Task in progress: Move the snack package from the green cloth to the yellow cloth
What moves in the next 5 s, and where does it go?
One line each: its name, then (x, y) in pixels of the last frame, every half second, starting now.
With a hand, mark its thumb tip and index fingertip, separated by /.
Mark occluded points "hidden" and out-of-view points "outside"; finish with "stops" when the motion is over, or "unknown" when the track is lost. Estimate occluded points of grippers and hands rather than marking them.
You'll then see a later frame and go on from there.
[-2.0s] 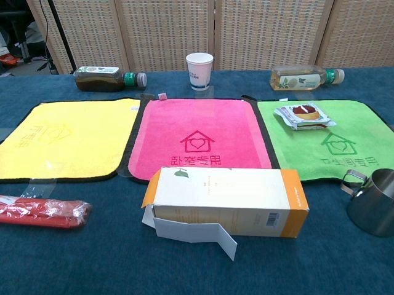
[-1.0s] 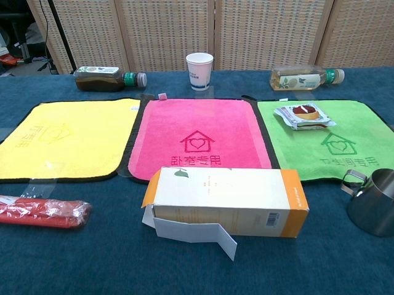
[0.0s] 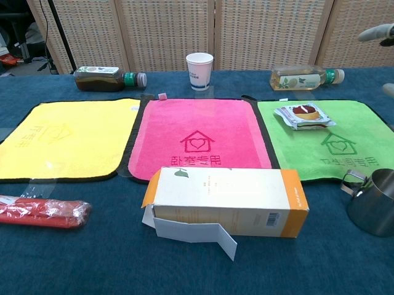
white snack package: (305, 116) (305, 116) (305, 116) (305, 116) (305, 116) (295, 116) (277, 114) (264, 112) stops
right robot hand: (384, 88)/(359, 38) (317, 72)/(303, 50) (312, 65)/(299, 51) (316, 88)/(304, 76) (313, 103)/(301, 92) (303, 108)/(290, 98) (288, 110)/(273, 99) (278, 107)/(262, 94) (284, 94)/(268, 82) (284, 95)/(269, 85) (284, 96)/(270, 87)

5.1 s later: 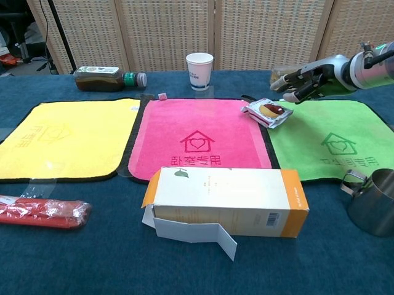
white snack package: (267, 113) (261, 114) (246, 118) (227, 123) (212, 124) (208, 123) stops
left robot hand: outside outside outside outside outside outside outside outside outside (0, 129)/(45, 97) (99, 102)/(147, 76)
right robot hand: (284, 96)/(270, 88) (273, 106)/(260, 97) (258, 115)/(243, 105) (241, 124)/(225, 113) (223, 131)/(206, 120) (209, 136)/(191, 124) (222, 134)/(197, 119) (257, 131)/(223, 111) outside outside outside

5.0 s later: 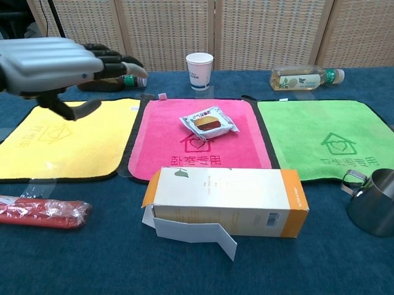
white snack package: (209, 123) (209, 123) (209, 123) (209, 123) (207, 123) (193, 123) (164, 122) (136, 121) (109, 118) (96, 116) (92, 116)
left robot hand: (99, 102)/(147, 76) (160, 92)/(200, 81) (195, 106)/(228, 98) (206, 118)/(235, 111) (208, 129)/(236, 123) (191, 132)/(222, 125) (159, 132)/(191, 124) (126, 132)/(160, 123) (89, 128)/(123, 119) (57, 119)/(92, 103) (34, 104)/(67, 79)

